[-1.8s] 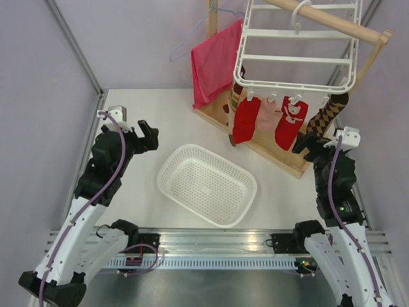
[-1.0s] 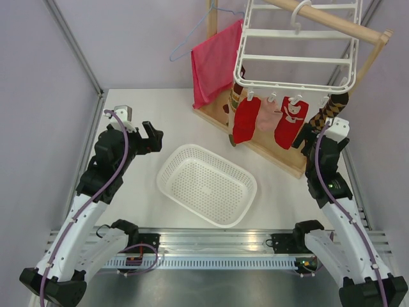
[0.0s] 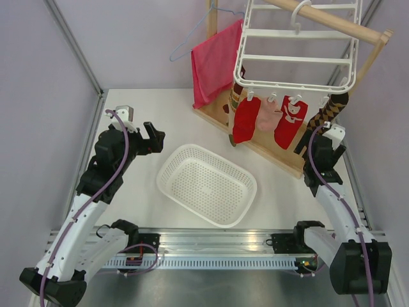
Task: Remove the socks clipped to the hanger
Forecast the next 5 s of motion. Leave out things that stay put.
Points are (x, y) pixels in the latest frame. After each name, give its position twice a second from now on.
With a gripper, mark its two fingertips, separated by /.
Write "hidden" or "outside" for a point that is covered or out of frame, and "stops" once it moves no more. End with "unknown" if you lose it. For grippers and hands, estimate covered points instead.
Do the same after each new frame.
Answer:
brown argyle sock: (325, 119) (324, 119) (322, 118) (321, 118) (316, 120) (306, 125) (290, 131) (280, 135) (273, 138) (268, 139) (267, 138)
red sock with white bear: (290, 123) (290, 123) (290, 122) (291, 122) (289, 122) (276, 123) (263, 123) (261, 114) (260, 114) (258, 114) (256, 113)
pink sock: (268, 114) (268, 114) (268, 114) (268, 114) (268, 114) (260, 111) (250, 105) (245, 100) (245, 100) (244, 99) (244, 97)
plain red sock: (245, 120) (245, 120) (245, 120) (245, 120) (245, 120) (239, 116) (232, 106) (228, 99) (228, 98) (228, 96) (227, 95)
robot's left gripper: (141, 134)/(163, 133) (142, 134)/(164, 133) (142, 134)/(164, 133) (141, 134)/(164, 133) (141, 134)/(163, 133) (162, 137)/(186, 142) (207, 132)/(231, 141) (231, 130)/(252, 144) (256, 129)/(273, 148) (269, 128)/(286, 146) (265, 123)/(284, 138)
robot's right gripper: (306, 144)/(327, 155) (308, 148)/(320, 154) (311, 147)/(315, 149) (311, 145)/(311, 145) (293, 143)/(293, 143) (264, 152)/(264, 152) (249, 159)/(249, 159) (237, 164)/(237, 164) (232, 166)/(232, 166) (229, 168)/(229, 168) (228, 168)/(228, 168)

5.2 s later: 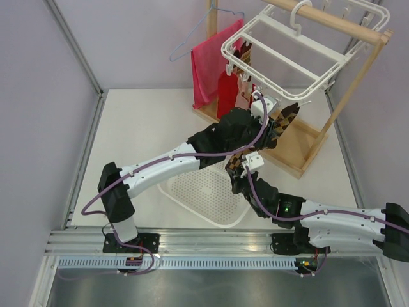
brown argyle sock: (267, 138) (263, 137) (250, 136) (240, 132) (240, 131) (239, 144) (249, 148) (255, 149) (258, 152) (263, 155) (267, 157)
red sock with white bear: (256, 113) (253, 112) (247, 108) (241, 96) (242, 97) (238, 92) (241, 100) (246, 105) (246, 109) (242, 106) (249, 110)
pink sock: (243, 96) (242, 94) (240, 88) (235, 83) (236, 86) (232, 78) (234, 84) (236, 87) (239, 87) (235, 88) (239, 91)
plain red sock: (227, 95) (226, 92) (225, 87) (226, 78) (222, 81) (224, 69) (223, 78) (226, 81) (226, 86) (226, 79) (228, 89)
robot's left gripper: (271, 128)/(277, 133) (272, 131)/(272, 131) (255, 133)/(255, 133) (241, 129)/(241, 129) (242, 124)/(242, 124) (243, 140)/(243, 140) (255, 147)/(255, 147) (258, 143)/(258, 143) (260, 147)/(260, 147) (263, 151)/(263, 151) (270, 155)/(270, 155)
robot's right gripper: (228, 168)/(228, 168) (230, 168)/(245, 162) (233, 152)/(253, 144) (221, 147)/(241, 135) (230, 146)/(250, 133) (312, 117)/(337, 120) (269, 110)/(295, 111) (274, 105)/(301, 108) (270, 107)/(296, 110) (270, 114)/(293, 119) (269, 116)/(291, 120)

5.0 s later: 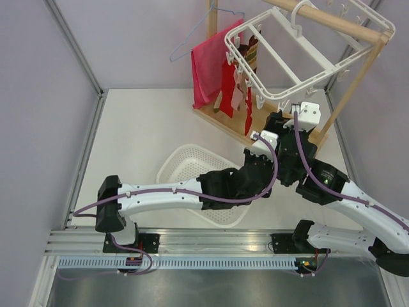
brown argyle sock: (267, 157) (269, 159) (267, 166) (255, 180) (233, 176) (200, 161) (197, 169) stops
red sock with white bear: (249, 110) (246, 110) (249, 112) (248, 112) (248, 110) (255, 115) stops
pink sock: (239, 91) (238, 91) (240, 93) (242, 93) (240, 93) (243, 97) stops
plain red sock: (228, 89) (228, 88) (229, 91) (231, 91) (226, 92) (233, 96) stops
robot's left gripper: (270, 155)/(270, 155) (277, 162)/(277, 162) (276, 163)/(276, 163) (274, 165)/(274, 165) (236, 153)/(236, 153) (208, 147)/(208, 147) (203, 156)/(203, 156) (191, 160)/(213, 164) (188, 157)/(209, 158) (233, 140)/(254, 146) (247, 133)/(269, 140)
robot's right gripper: (269, 116)/(291, 120) (278, 111)/(297, 115) (283, 105)/(294, 108) (291, 102)/(293, 102) (282, 107)/(309, 110) (272, 139)/(296, 140) (275, 149)/(297, 152) (277, 149)/(298, 153) (281, 150)/(302, 154) (285, 149)/(305, 154) (286, 149)/(304, 154)

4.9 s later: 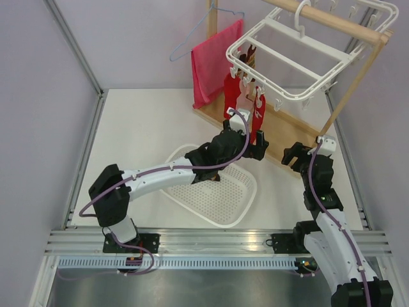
red sock with white bear: (258, 116) (256, 117) (255, 119) (248, 118) (245, 119) (244, 119) (243, 123) (241, 126) (242, 128) (245, 129) (248, 128)
pink sock: (245, 98) (243, 97) (242, 98) (241, 96) (239, 96) (239, 97) (239, 97) (240, 97) (244, 99) (250, 103) (254, 107)
plain red sock: (232, 98) (229, 97) (230, 97) (229, 96) (228, 96) (228, 97) (229, 97) (229, 96) (230, 97) (233, 102) (237, 108)
robot's left gripper: (246, 135)/(267, 142) (245, 130)/(264, 134) (255, 135)/(255, 135) (249, 138)/(249, 138) (238, 141)/(238, 141) (236, 143)/(236, 143) (236, 144)/(236, 144) (236, 145)/(236, 145) (235, 147)/(235, 147) stops
robot's right gripper: (286, 149)/(305, 155) (283, 149)/(302, 153) (283, 149)/(301, 153) (280, 141)/(299, 141) (260, 135)/(278, 129) (239, 125)/(259, 117) (236, 108)/(260, 106) (239, 100)/(265, 102) (242, 95)/(268, 99) (252, 90)/(279, 95) (266, 83)/(293, 90)

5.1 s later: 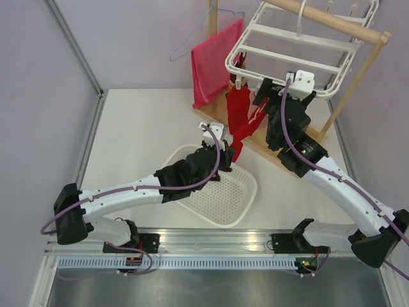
red sock with white bear: (249, 128) (250, 129) (253, 129) (251, 128) (253, 131) (250, 141) (239, 159) (221, 166) (206, 168) (199, 186) (204, 191)
pink sock: (255, 108) (254, 108) (257, 110) (253, 108) (255, 110) (255, 112) (252, 112) (254, 111) (244, 107) (245, 100) (245, 97)
plain red sock: (238, 109) (234, 110) (239, 109) (231, 109) (234, 110) (235, 112) (234, 114) (231, 112) (227, 107) (231, 100) (228, 98)
robot's left gripper: (235, 149)/(235, 149) (235, 148)/(235, 148) (237, 151)/(237, 151) (237, 151)/(237, 151) (238, 152)/(238, 152) (239, 154)/(239, 154) (238, 155)/(238, 155) (222, 153)/(222, 153) (206, 161)/(206, 161) (195, 179)/(196, 179) (182, 181)/(203, 182)
robot's right gripper: (267, 83)/(294, 90) (276, 86)/(287, 89) (282, 87)/(286, 88) (271, 83)/(294, 90) (281, 84)/(303, 92) (290, 86)/(292, 86) (278, 84)/(298, 91) (270, 109)/(291, 112) (269, 133)/(288, 136) (272, 147)/(291, 152) (273, 148)/(292, 154)

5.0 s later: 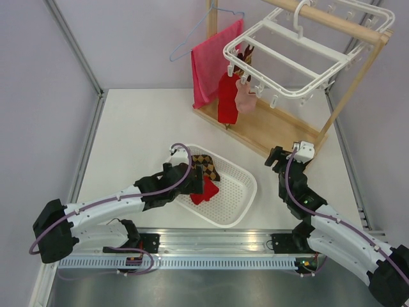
pink sock: (245, 97) (239, 97) (243, 96) (243, 96) (242, 96) (241, 96) (241, 98) (242, 102) (245, 110) (247, 118) (251, 122)
plain red sock: (228, 98) (226, 96) (227, 96) (227, 95) (227, 95) (227, 95) (227, 95) (227, 95) (229, 100) (235, 109) (242, 116)
white clip hanger: (308, 42) (309, 42) (308, 42) (308, 42) (308, 42) (308, 42) (308, 42) (307, 41) (307, 41) (302, 39) (298, 37)
robot's left gripper: (181, 180)/(203, 182) (199, 150)/(220, 151) (231, 116)/(251, 119) (237, 110)/(258, 114) (232, 110)/(253, 112) (232, 110)/(248, 111) (239, 109)/(239, 109) (238, 117)/(238, 117) (242, 130)/(242, 130) (240, 140)/(240, 140) (245, 145)/(245, 145)
robot's right gripper: (273, 149)/(292, 154) (277, 149)/(296, 155) (277, 150)/(295, 156) (276, 148)/(294, 154) (274, 149)/(292, 155) (276, 148)/(293, 154) (276, 150)/(294, 156) (277, 150)/(294, 155) (266, 144)/(280, 146) (258, 141)/(267, 137) (258, 144)/(264, 138)

